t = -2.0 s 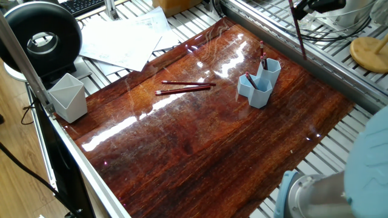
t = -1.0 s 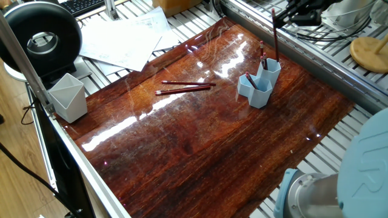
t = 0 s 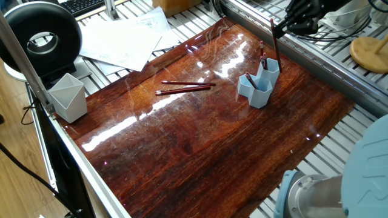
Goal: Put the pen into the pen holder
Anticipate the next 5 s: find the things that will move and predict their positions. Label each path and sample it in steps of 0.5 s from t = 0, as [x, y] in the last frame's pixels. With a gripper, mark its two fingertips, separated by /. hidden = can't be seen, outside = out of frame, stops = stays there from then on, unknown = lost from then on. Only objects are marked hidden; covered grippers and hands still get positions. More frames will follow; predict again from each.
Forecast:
dark red pencil: [276, 45] [272, 41] [269, 42] [263, 50] [259, 55] [257, 61] [256, 67] [256, 70] [257, 75] [254, 84] [254, 84]
gripper: [275, 35]/[275, 34] [272, 30]/[272, 30] [269, 32]/[269, 31] [263, 38]/[263, 38] [259, 44]/[259, 44] [256, 50]/[256, 50] [255, 54]/[255, 54] [254, 58]/[254, 57] [257, 65]/[257, 60] [260, 68]/[260, 62] [277, 72]/[277, 68]

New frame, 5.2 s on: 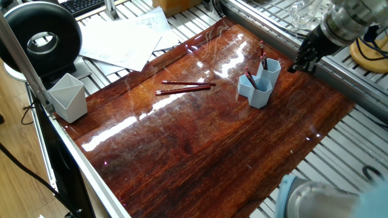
gripper: [287, 72]/[287, 71] [297, 74]/[297, 74] [313, 76]/[313, 75] [318, 77]/[318, 77] [313, 83]/[313, 83] [314, 84]/[314, 84] [306, 83]/[306, 82] [274, 70]/[274, 70] [238, 68]/[238, 68] [230, 71]/[230, 71] [222, 66]/[222, 66]

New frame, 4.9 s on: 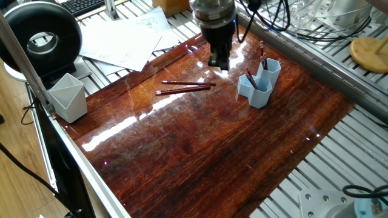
gripper: [225, 68]/[225, 68] [199, 62]/[199, 62] [193, 72]/[193, 72] [197, 72]/[197, 71] [184, 63]/[184, 63] [183, 61]/[183, 61] [183, 63]/[183, 62] [173, 63]/[174, 60] [174, 65]/[175, 59] [189, 64]/[192, 54] [198, 61]/[201, 48]

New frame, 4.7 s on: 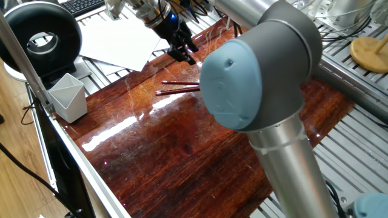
dark red pencil: [189, 83] [189, 83] [189, 83] [189, 83] [189, 83] [188, 85] [188, 85] [187, 85] [187, 84] [187, 83] [191, 57]
dark red pencil: [182, 89] [182, 89] [182, 89] [182, 89] [182, 89] [184, 93] [185, 101] [186, 105] stops
dark red pencil: [183, 91] [183, 91] [183, 91] [183, 91] [183, 91] [184, 96] [186, 105] [187, 109] stops
gripper: [193, 63]/[196, 51] [200, 60]/[203, 47] [198, 64]/[201, 51] [189, 78]/[192, 66] [184, 86]/[187, 75] [181, 85]/[184, 76] [180, 84]/[182, 74] [179, 86]/[181, 77] [179, 84]/[180, 83] [177, 81]/[177, 80] [180, 57]/[180, 56]

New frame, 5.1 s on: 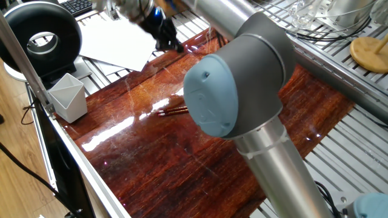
dark red pencil: [192, 52] [190, 47] [179, 48] [178, 48] [192, 33] [203, 25] [210, 25] [211, 21] [211, 15] [212, 12] [214, 13]
gripper: [181, 51]/[181, 50] [176, 43]/[176, 43] [167, 44]/[167, 44] [166, 43]/[166, 43] [182, 25]/[182, 24] [196, 22]/[196, 22] [203, 20]/[203, 20] [203, 16]/[203, 16] [203, 4]/[203, 4] [205, 4]/[205, 3] [210, 4]/[210, 4]

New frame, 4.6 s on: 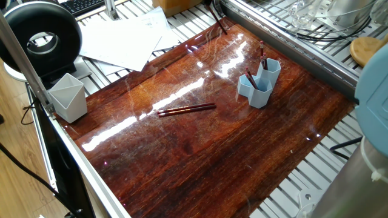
dark red pencil: [212, 12] [215, 13] [217, 13] [224, 19] [236, 28] [238, 35] [239, 41] [239, 44] [242, 47] [247, 48] [246, 47]
gripper: [207, 4]/[207, 4] [209, 3]/[209, 3] [211, 2]/[211, 2] [226, 13]/[226, 13] [235, 23]/[235, 23] [237, 31]/[237, 31] [238, 36]/[238, 35] [238, 39]/[238, 39] [240, 42]/[240, 41] [245, 43]/[245, 43] [245, 41]/[245, 41]

